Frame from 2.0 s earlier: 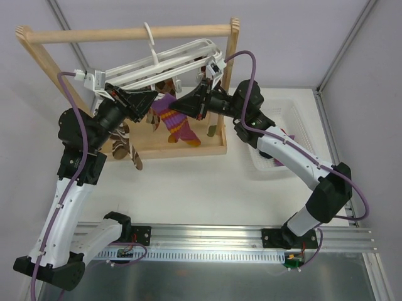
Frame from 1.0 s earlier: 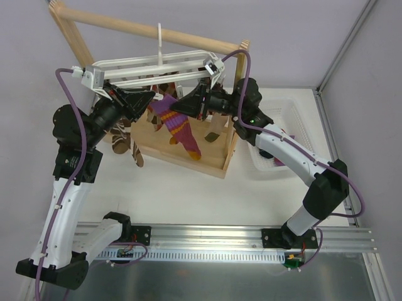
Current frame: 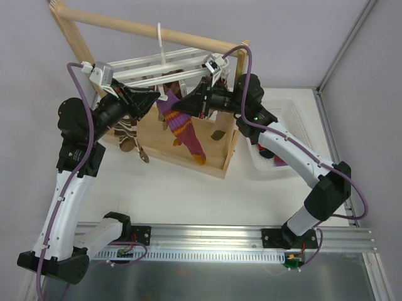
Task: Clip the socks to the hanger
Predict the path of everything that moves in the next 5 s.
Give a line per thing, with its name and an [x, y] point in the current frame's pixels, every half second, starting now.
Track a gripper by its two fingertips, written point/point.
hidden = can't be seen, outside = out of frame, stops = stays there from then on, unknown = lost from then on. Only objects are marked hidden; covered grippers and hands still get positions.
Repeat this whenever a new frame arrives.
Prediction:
purple and orange striped sock: [181, 126] [182, 125] [183, 125] [184, 124] [182, 121] [180, 118] [180, 116] [181, 115] [183, 113] [185, 111] [189, 110]
robot's right gripper: [172, 106]/[172, 106] [174, 108]/[174, 108] [176, 111]/[176, 111] [176, 109]/[176, 109] [175, 106]/[175, 106] [173, 100]/[173, 100] [172, 96]/[172, 96] [172, 96]/[172, 96] [174, 93]/[174, 93] [175, 92]/[175, 92] [181, 90]/[181, 90]

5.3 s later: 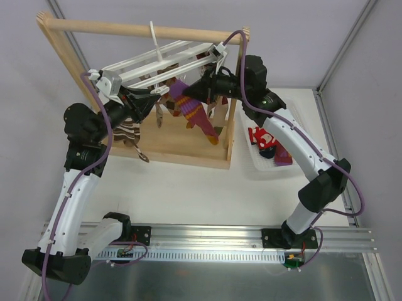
purple and orange striped sock: [192, 110] [189, 111] [189, 111] [190, 113] [195, 125] [183, 127] [178, 123] [182, 118] stops
robot's right gripper: [184, 91]/[184, 91] [179, 90]/[179, 90] [182, 88]/[182, 88] [181, 93]/[181, 93] [188, 108]/[188, 107] [172, 115]/[172, 115] [174, 103]/[174, 103] [178, 97]/[179, 97] stops

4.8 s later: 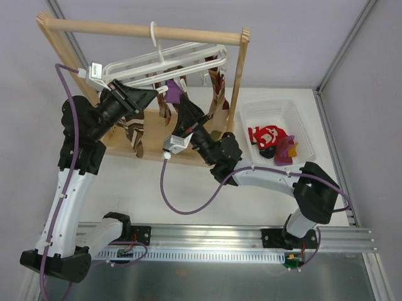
purple and orange striped sock: [182, 117] [179, 117] [175, 117] [173, 117] [172, 119] [168, 123] [154, 121] [166, 126] [159, 119] [162, 120] [156, 109]
white clip hanger: [163, 65] [164, 65] [164, 65] [163, 64] [161, 63] [161, 62] [158, 63] [159, 63] [159, 63] [159, 59] [158, 54]
robot's left gripper: [155, 91]/[157, 90] [155, 91]/[158, 90] [156, 91]/[158, 90] [156, 91]/[158, 90] [152, 98]/[163, 92] [150, 98]/[161, 92] [141, 110]/[158, 113] [161, 124]/[173, 133] [174, 122]/[182, 126] [158, 110]/[168, 109] [156, 108]/[166, 107]
robot's right gripper: [179, 95]/[179, 95] [176, 96]/[176, 96] [172, 96]/[172, 96] [171, 98]/[171, 98] [171, 96]/[171, 95] [165, 119]/[179, 97] [190, 135]/[211, 113] [235, 129]/[260, 120] [232, 113]/[244, 109] [227, 97]/[239, 94] [221, 83]/[231, 80]

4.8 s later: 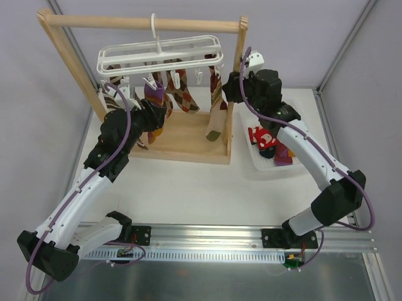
purple and orange striped sock: [155, 113] [158, 102] [153, 111] [159, 108] [151, 109] [158, 108] [150, 108] [156, 111] [151, 111] [157, 109] [160, 107]
robot's left gripper: [154, 109]/[165, 108] [161, 99]/[175, 101] [160, 83]/[174, 85] [151, 81]/[164, 82] [146, 82]/[159, 82] [142, 87]/[154, 85] [145, 87]/[157, 87] [150, 84]/[161, 85] [153, 82]/[164, 84] [151, 81]/[162, 83] [155, 76]/[167, 77]
robot's right gripper: [223, 87]/[233, 84] [219, 84]/[231, 80] [231, 98]/[247, 91] [186, 121]/[198, 110] [167, 96]/[180, 88] [162, 85]/[174, 79] [167, 82]/[168, 81] [165, 84]/[170, 81] [165, 85]/[173, 78] [170, 79]/[172, 77] [167, 85]/[169, 83]

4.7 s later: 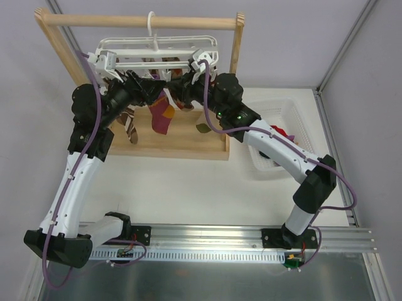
purple and orange striped sock: [160, 107] [160, 107] [156, 108] [155, 110] [156, 110] [155, 111] [154, 110] [154, 109] [157, 109] [153, 111] [150, 111]
robot's left gripper: [153, 78]/[164, 80] [156, 75]/[167, 77] [159, 72]/[169, 76] [161, 74]/[170, 78] [165, 75]/[174, 78] [167, 74]/[171, 76] [165, 74]/[169, 75] stops
robot's right gripper: [167, 83]/[169, 81] [167, 86]/[169, 84] [167, 89]/[169, 87] [168, 90]/[170, 88] [168, 90]/[170, 88] [168, 91]/[171, 88] [183, 104]/[195, 92] [260, 123]/[281, 121] [286, 138]/[302, 142] [281, 139]/[295, 138] [282, 142]/[290, 141]

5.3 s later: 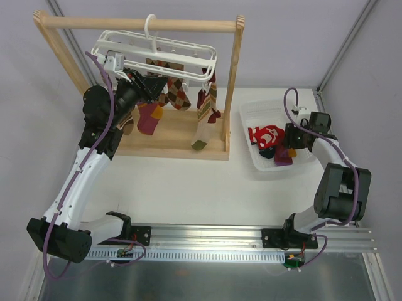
purple and orange striped sock: [285, 150] [286, 149] [282, 132] [271, 135] [271, 136] [268, 139] [266, 137] [264, 134] [265, 146] [267, 144] [268, 142]
robot's right gripper: [282, 143]/[289, 143] [288, 134]/[288, 134] [285, 124]/[285, 124] [266, 116]/[272, 119] [268, 122]/[282, 124] [255, 140]/[266, 136] [263, 136]/[263, 136] [259, 128]/[260, 129] [268, 136]/[268, 136] [266, 123]/[270, 126] [273, 125]/[286, 124]

